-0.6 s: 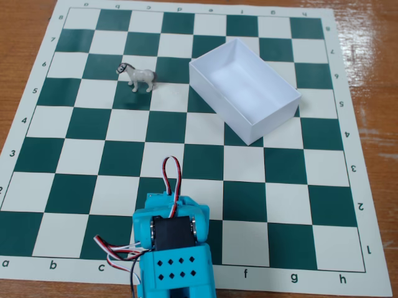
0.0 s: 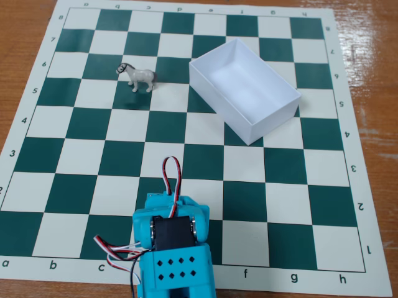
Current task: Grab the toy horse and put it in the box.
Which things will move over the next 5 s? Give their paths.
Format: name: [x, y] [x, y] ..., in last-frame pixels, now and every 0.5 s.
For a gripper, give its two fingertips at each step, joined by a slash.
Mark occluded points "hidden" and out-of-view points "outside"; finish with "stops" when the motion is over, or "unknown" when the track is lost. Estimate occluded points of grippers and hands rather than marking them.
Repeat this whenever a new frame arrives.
gripper: outside outside outside [174, 258]/[177, 248] [167, 203]/[187, 186] [155, 174]/[173, 161] [150, 168]/[166, 155] [153, 177]/[165, 169] [154, 172]/[155, 171] [181, 126]/[182, 123] [222, 142]/[223, 141]

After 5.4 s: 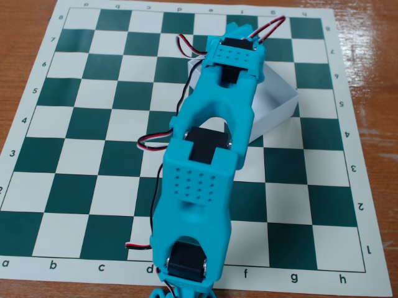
gripper: [224, 140]/[240, 117] [190, 242]/[190, 242] outside outside outside stops

